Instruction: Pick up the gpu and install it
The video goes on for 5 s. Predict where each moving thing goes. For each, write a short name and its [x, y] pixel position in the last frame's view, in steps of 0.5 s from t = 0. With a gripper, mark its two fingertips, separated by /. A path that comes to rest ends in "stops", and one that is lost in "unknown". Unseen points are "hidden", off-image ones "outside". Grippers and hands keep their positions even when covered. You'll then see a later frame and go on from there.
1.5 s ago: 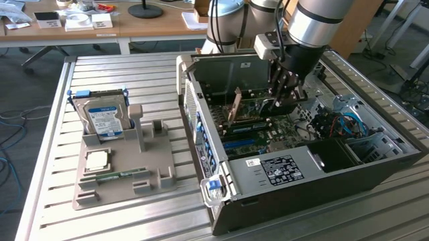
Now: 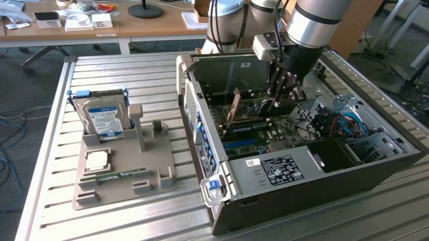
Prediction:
graphics card with metal bracket: [262, 108] [261, 109] [260, 110] [259, 111] [258, 112] [257, 113] [256, 114] [254, 115] [253, 116] stops
gripper: [270, 104]/[273, 110] [269, 106]/[272, 111] [268, 107]/[271, 112] [267, 107]/[270, 113] [266, 109]/[269, 115] [265, 110]/[268, 115] [265, 110]/[267, 116] [263, 111]/[266, 117] stops

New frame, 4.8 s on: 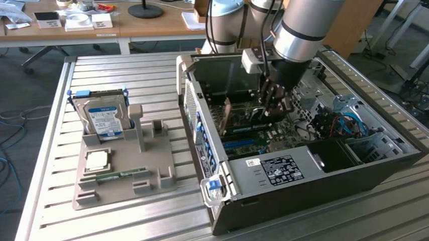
graphics card with metal bracket: [252, 117] [251, 118] [251, 119] [250, 120] [249, 120] [249, 121] [248, 122] [246, 123] stops
gripper: [261, 113]/[264, 118] [260, 114]/[263, 119] [260, 115]/[262, 120] [259, 115]/[262, 121] [259, 116]/[261, 121] [259, 117]/[261, 122] [257, 117]/[260, 123] [256, 118]/[258, 124] stops

